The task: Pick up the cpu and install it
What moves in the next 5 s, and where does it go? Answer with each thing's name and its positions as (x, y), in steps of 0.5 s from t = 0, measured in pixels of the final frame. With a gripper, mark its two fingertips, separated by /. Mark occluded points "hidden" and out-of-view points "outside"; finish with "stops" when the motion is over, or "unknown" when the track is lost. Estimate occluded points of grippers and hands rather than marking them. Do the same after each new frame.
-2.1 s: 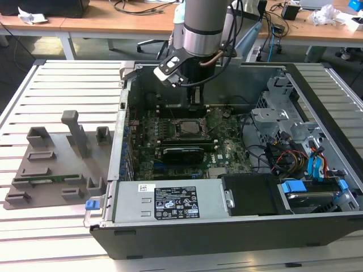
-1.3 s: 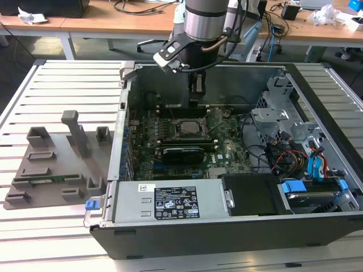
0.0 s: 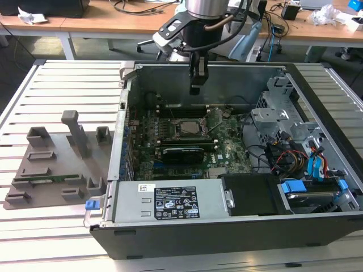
gripper: (194, 93)/(194, 93) (194, 87)/(194, 87) (194, 87)/(194, 87) (194, 87)/(194, 87) (194, 87)/(194, 87) (195, 87)/(195, 87) (198, 87)/(198, 86) (202, 87)/(202, 86) (206, 87)/(206, 86) (213, 87)/(213, 86) (216, 86)/(216, 86)

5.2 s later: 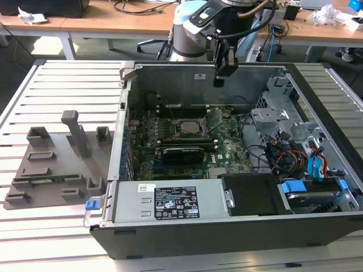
gripper: (218, 86)/(218, 86) (221, 86)/(221, 86) (225, 86)/(225, 86) (229, 86)/(229, 86) (233, 86)/(233, 86) (237, 87)/(237, 87) (236, 91)/(236, 91) (237, 93)/(237, 93) stops

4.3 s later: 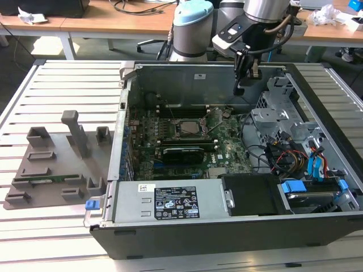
gripper: (237, 95)/(237, 94) (237, 95)/(237, 95) (237, 96)/(237, 96) (237, 97)/(237, 97) (237, 98)/(237, 98) (237, 99)/(237, 98) (237, 99)/(237, 99) (237, 101)/(237, 100) (236, 103)/(236, 103) (234, 108)/(234, 108) (233, 110)/(233, 110)

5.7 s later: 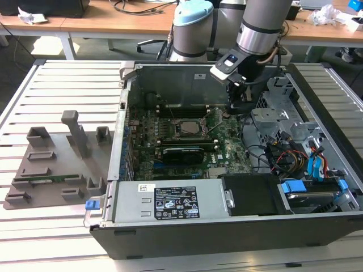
metal CPU socket retention frame: (212, 120) (212, 120) (211, 120) (210, 119) (208, 119) (208, 119) (208, 119) (207, 119) (206, 119) (202, 120) (195, 124)
gripper: (230, 113)/(230, 113) (226, 116)/(226, 116) (221, 116)/(221, 116) (219, 116)/(219, 116) (217, 116)/(217, 116) (216, 116)/(216, 116) (216, 116)/(216, 116) (216, 116)/(216, 116) (214, 116)/(214, 116) (212, 116)/(212, 116) (210, 117)/(210, 116)

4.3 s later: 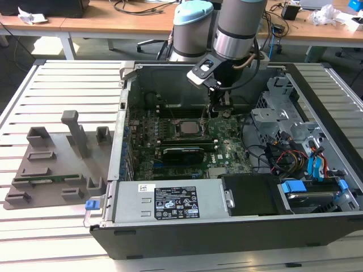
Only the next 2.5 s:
metal CPU socket retention frame: (205, 118) (198, 123) (191, 127) stops
gripper: (213, 116)/(212, 116) (210, 117)/(210, 116) (208, 117)/(208, 116) (207, 117)/(207, 116) (204, 117)/(204, 117) (203, 117)/(203, 117)

